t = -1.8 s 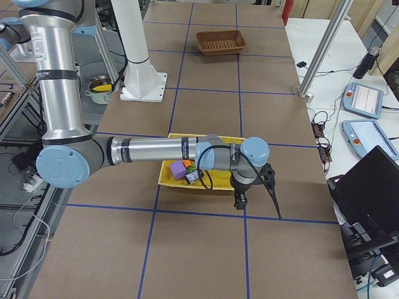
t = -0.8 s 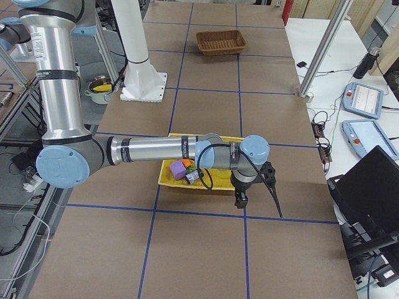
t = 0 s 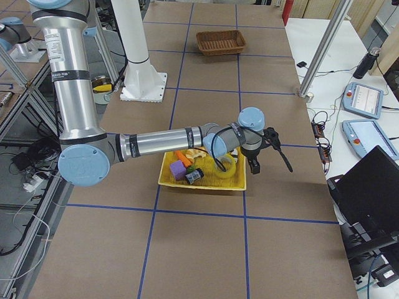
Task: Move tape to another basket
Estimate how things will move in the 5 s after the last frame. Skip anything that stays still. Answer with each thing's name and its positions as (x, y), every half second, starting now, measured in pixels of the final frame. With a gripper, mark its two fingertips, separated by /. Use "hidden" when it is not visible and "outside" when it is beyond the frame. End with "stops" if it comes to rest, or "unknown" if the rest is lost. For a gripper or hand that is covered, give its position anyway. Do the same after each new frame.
yellow tape roll: (224, 166) (224, 166) (224, 166) (224, 166) (224, 166) (224, 166) (224, 162) (223, 123) (223, 85) (219, 54) (207, 45)
right gripper: (255, 174)/(256, 170) (247, 176)/(249, 172) (239, 177)/(241, 173) (233, 180)/(236, 176) (230, 182)/(233, 178) (230, 179)/(233, 175) (230, 171)/(233, 169) (228, 130)/(231, 128) (227, 88)/(229, 87) (220, 56)/(222, 54) (205, 50)/(206, 47)
left gripper: outside outside outside outside outside outside outside outside outside (236, 10)/(239, 8) (231, 17)/(234, 14)

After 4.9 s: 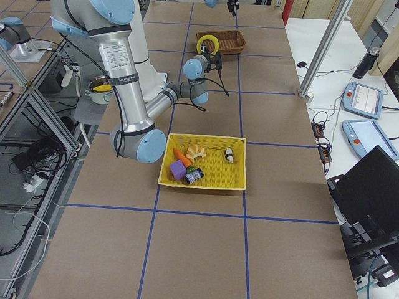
yellow tape roll: (208, 45) (205, 43) (202, 40) (200, 39) stops
right gripper: (205, 50)/(206, 47) (202, 48)/(203, 45) (199, 45)/(200, 43) (197, 44)/(198, 42) (197, 43)/(197, 41) (196, 43)/(196, 41) (196, 43)/(196, 40) (195, 43)/(196, 41) (195, 43)/(196, 41) stops
left gripper: (233, 16)/(236, 14) (222, 19)/(225, 16) (212, 22)/(214, 18) (206, 25)/(208, 20) (204, 27)/(207, 22) (202, 29)/(205, 24) (202, 30)/(205, 25) stops

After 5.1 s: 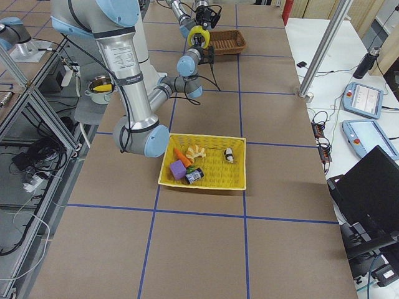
yellow tape roll: (198, 38) (199, 38) (204, 37) (221, 34) (237, 31) (235, 31) (232, 32) (227, 37) (223, 42) stops
right gripper: (196, 42)/(199, 39) (197, 50)/(200, 47) (205, 63)/(208, 61) (229, 89)/(232, 87) (252, 114)/(254, 111) (257, 134)/(260, 131) (257, 150)/(261, 146) (252, 157)/(256, 154) (246, 164)/(251, 162) (241, 179)/(246, 177) (236, 195)/(241, 192)
left gripper: (203, 31)/(204, 27) (204, 30)/(205, 27) (208, 30)/(210, 27) (223, 29)/(225, 29) (237, 29)/(239, 30) (234, 30)/(236, 31) (230, 32)/(231, 34) (225, 36)/(225, 38) (221, 39)/(220, 41) outside outside

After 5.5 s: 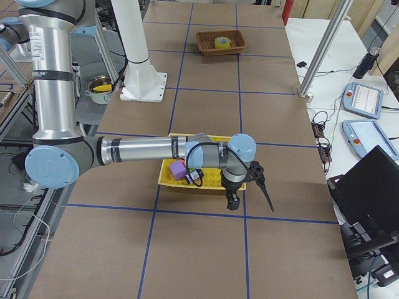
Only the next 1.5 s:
right gripper: (231, 210)/(236, 208) (227, 213)/(233, 211) (223, 216)/(229, 214) (221, 217)/(227, 216)

